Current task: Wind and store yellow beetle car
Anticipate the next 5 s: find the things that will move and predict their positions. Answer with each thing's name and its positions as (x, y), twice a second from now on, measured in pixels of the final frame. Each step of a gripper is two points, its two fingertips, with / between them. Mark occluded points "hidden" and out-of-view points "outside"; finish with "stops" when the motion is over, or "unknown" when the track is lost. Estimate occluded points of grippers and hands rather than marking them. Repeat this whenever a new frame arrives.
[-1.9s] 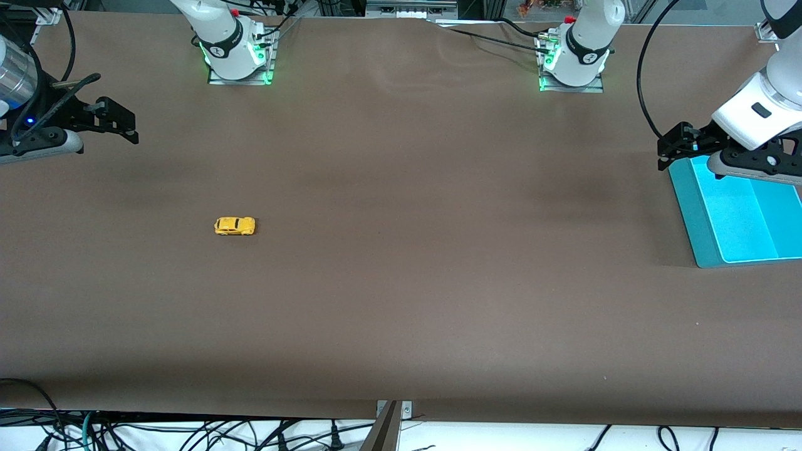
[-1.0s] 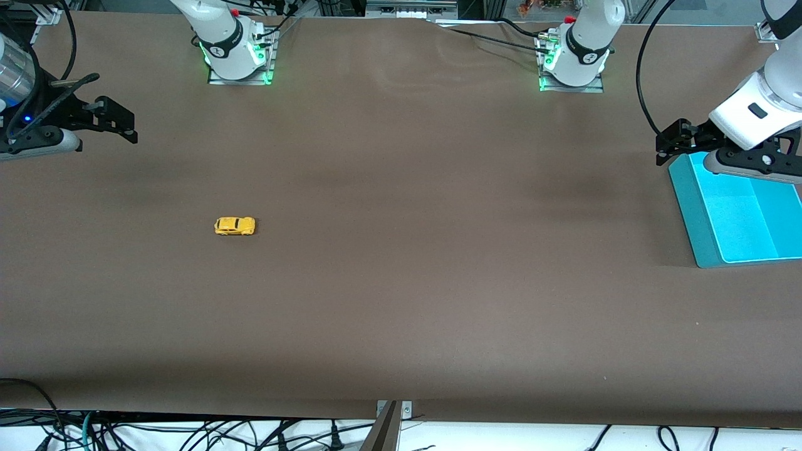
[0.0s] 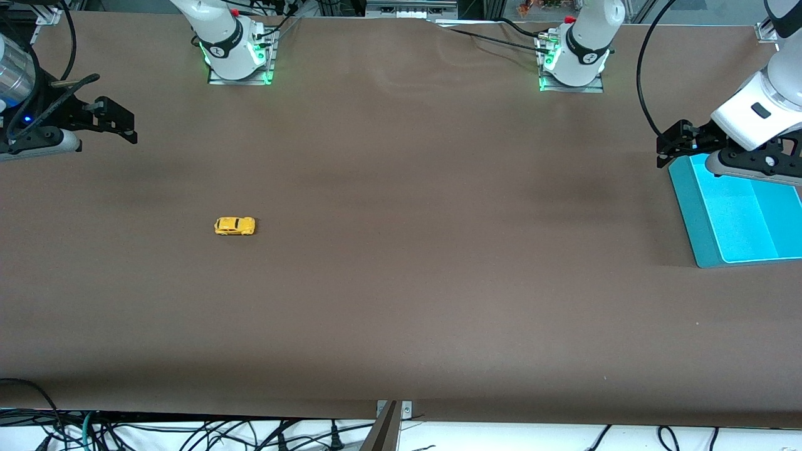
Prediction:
robot's right gripper: (83, 147)/(133, 139) (84, 144)/(134, 137) (85, 142)/(135, 134) (85, 139)/(135, 132) (94, 140)/(142, 132) (149, 179)/(187, 160) (195, 208)/(216, 178) (225, 232)/(233, 200) (230, 234)/(235, 207) (233, 230)/(236, 217) (233, 230)/(234, 219)

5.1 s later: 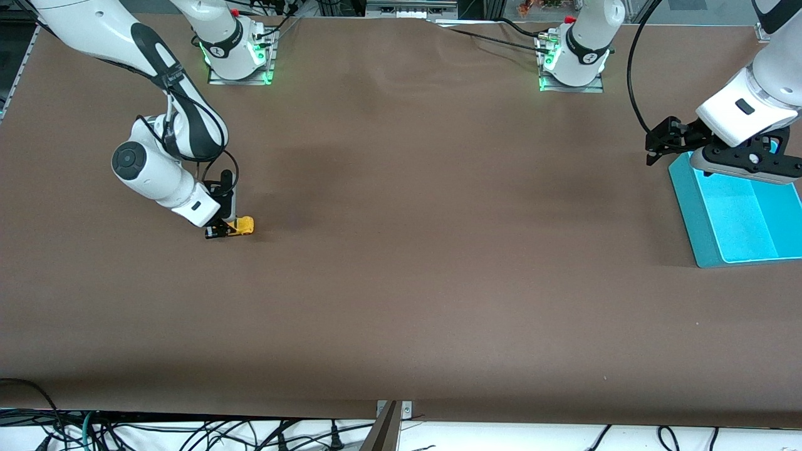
yellow beetle toy car: (233, 225) (213, 228) (182, 227) (167, 226) (175, 226) (246, 225) (416, 223) (541, 219) (642, 215) (654, 214) (660, 214)
robot's left gripper: (651, 160)/(702, 170) (651, 160)/(702, 170) (651, 160)/(702, 170) (651, 160)/(702, 170) (651, 160)/(702, 170) (651, 160)/(702, 170) (644, 162)/(694, 173) (641, 163)/(690, 173) (640, 160)/(689, 171) (637, 160)/(685, 171) (640, 150)/(682, 175)
robot's right gripper: (233, 231)/(233, 219) (210, 232)/(212, 220) (179, 232)/(181, 220) (150, 231)/(153, 219) (158, 236)/(161, 218) (152, 250)/(156, 218) (93, 219)/(116, 181) (75, 180)/(122, 157) (80, 164)/(129, 153) (83, 160)/(131, 151) (79, 156)/(128, 149)

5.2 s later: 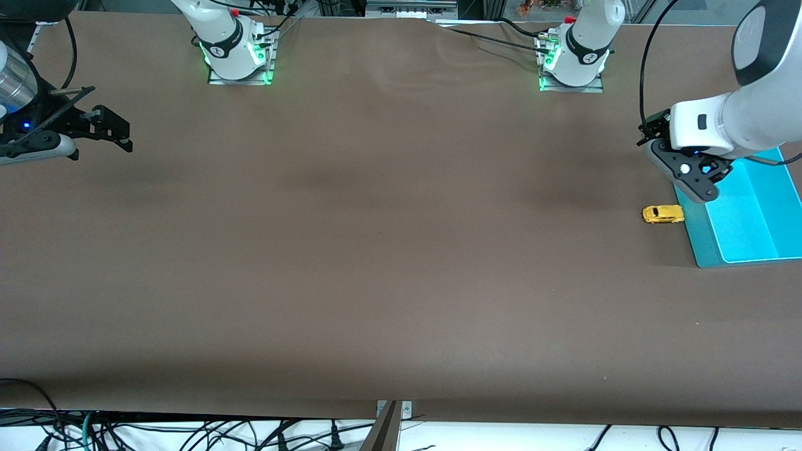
yellow beetle toy car: (663, 214) (663, 214) (663, 214) (663, 214) (663, 214) (662, 213) (660, 205) (693, 191) (731, 189) (730, 200) (724, 203)
robot's left gripper: (643, 143)/(676, 175) (651, 153)/(670, 188) (662, 176)/(671, 210) (663, 187)/(668, 218) (666, 196)/(670, 226) (662, 205)/(664, 221) (657, 202)/(658, 217) (693, 181)/(694, 199) (741, 179)/(743, 196) (728, 195)/(730, 212) (748, 184)/(752, 217)

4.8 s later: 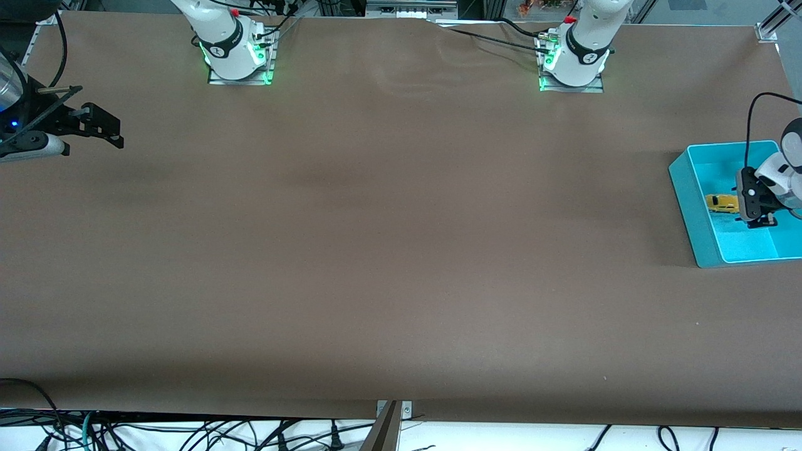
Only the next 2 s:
robot's left gripper: (735, 192)/(738, 218) (750, 165)/(758, 201) (723, 166)/(745, 204) (658, 163)/(696, 194) (647, 176)/(692, 194)

